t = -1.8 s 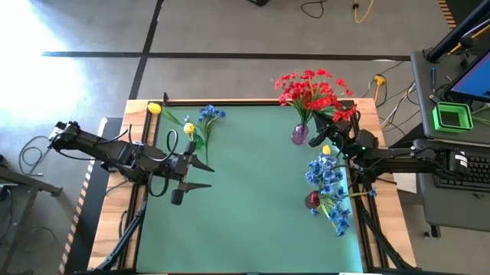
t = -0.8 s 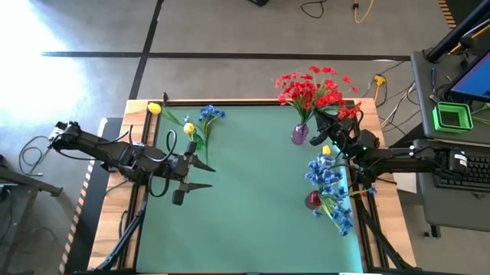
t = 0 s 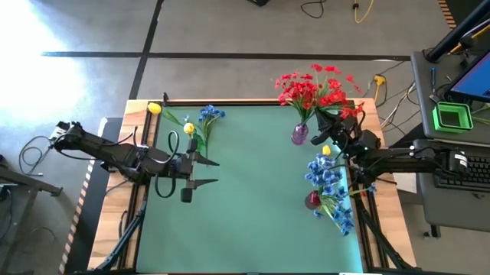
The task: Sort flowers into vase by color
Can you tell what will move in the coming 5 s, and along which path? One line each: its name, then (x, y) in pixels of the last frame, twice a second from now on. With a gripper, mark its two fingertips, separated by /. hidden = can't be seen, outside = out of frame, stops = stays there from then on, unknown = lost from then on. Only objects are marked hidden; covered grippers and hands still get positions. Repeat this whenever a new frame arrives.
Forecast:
red flower sprig: (331, 97) (325, 100) (323, 101) (323, 101) (322, 100) (320, 101) (318, 103) (315, 106) stops
robot's right gripper: (316, 107)/(316, 107) (311, 109)/(312, 109) (311, 110)/(312, 109) (311, 110)/(311, 109) (310, 110)/(311, 110) (309, 112)/(312, 109) (308, 113)/(308, 113) (306, 116)/(307, 116) (305, 118)/(306, 118) stops

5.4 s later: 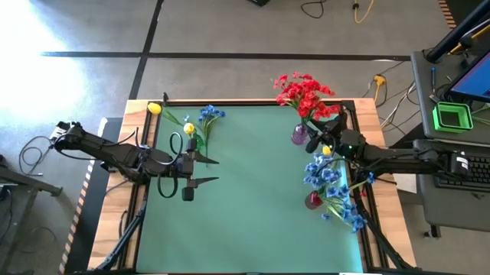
robot's left gripper: (219, 165)/(218, 178) (219, 165)/(218, 178) (219, 165)/(218, 178) (219, 164)/(219, 177) (221, 150)/(224, 162) (227, 148)/(232, 158) (225, 168)/(230, 177) (213, 176)/(221, 183) (209, 163)/(220, 169) (204, 161)/(215, 167) (206, 162)/(213, 166)
robot's right gripper: (304, 123)/(309, 118) (305, 125)/(310, 121) (304, 128)/(310, 124) (314, 129)/(321, 125) (318, 130)/(326, 126) stops

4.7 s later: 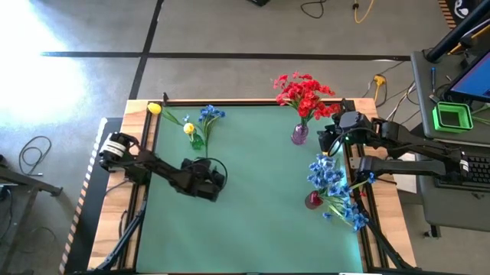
blue flower sprig: (207, 128) (207, 128) (219, 129) (230, 144) (232, 149) (232, 149) (233, 149) (239, 154) (247, 160) (253, 161) (259, 159)
robot's left gripper: (205, 162)/(215, 167) (207, 164)/(212, 166) (216, 171)/(217, 172) (216, 185)/(217, 186) (215, 186)/(219, 192) (219, 159)/(226, 167) (224, 160)/(231, 167) (228, 165)/(229, 165) (232, 169)/(232, 169) (235, 168)/(235, 168) (241, 163)/(241, 163)

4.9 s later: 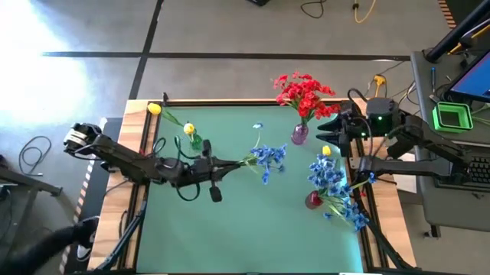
blue flower sprig: (259, 159) (258, 160) (253, 159) (247, 163) (246, 160) (238, 158) (238, 154) (265, 140) (286, 141) (294, 154) (313, 157)
robot's left gripper: (240, 163)/(240, 163) (245, 167)/(245, 167) (242, 164)/(242, 164) (242, 169)/(242, 169) (240, 164)/(240, 164) (241, 164)/(241, 164) (241, 162)/(241, 163) (242, 153)/(247, 167) (248, 164)/(251, 180) (247, 180)/(249, 197) (251, 189)/(253, 206)
robot's right gripper: (316, 136)/(317, 129) (310, 143)/(305, 133) (292, 159)/(289, 147) (265, 171)/(261, 158) (245, 176)/(241, 163) (235, 171)/(233, 158) (232, 162)/(231, 160) (245, 154)/(244, 153) (276, 146)/(276, 145) (279, 163)/(279, 162) (310, 171)/(310, 170)

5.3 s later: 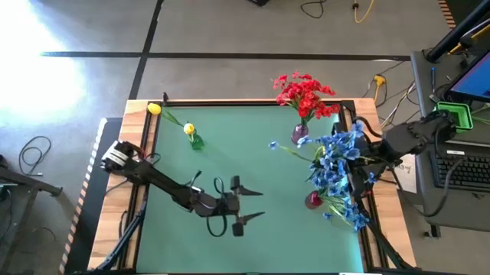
blue flower sprig: (330, 154) (327, 158) (321, 163) (320, 164) (319, 165) (317, 167) (315, 168) stops
robot's left gripper: (263, 196)/(265, 213) (267, 193)/(270, 210) (270, 188)/(273, 204) (270, 187)/(273, 204) (270, 187)/(273, 203) (270, 187)/(274, 203) (277, 185)/(279, 202) (300, 185)/(301, 202) (311, 174)/(313, 191) (312, 168)/(314, 185) (314, 169)/(315, 177)
robot's right gripper: (314, 164)/(313, 163) (310, 173)/(310, 172) (310, 175)/(310, 175) (311, 176)/(311, 176) (311, 177)/(311, 177) (310, 179)/(310, 179) (309, 180)/(309, 179) (310, 182)/(309, 177) (311, 185)/(309, 175) stops

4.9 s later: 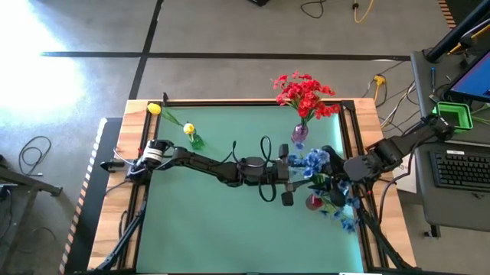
robot's left gripper: (314, 167)/(315, 179) (314, 173)/(314, 173) (314, 175)/(314, 175) stops
robot's right gripper: (309, 187)/(308, 177) (313, 188)/(311, 178) (315, 191)/(313, 180) (315, 191)/(313, 180) (319, 188)/(316, 176) (319, 192)/(317, 181) (320, 194)/(317, 183) (316, 192)/(314, 181) (315, 196)/(313, 185) (316, 196)/(314, 182) (319, 194)/(316, 178)

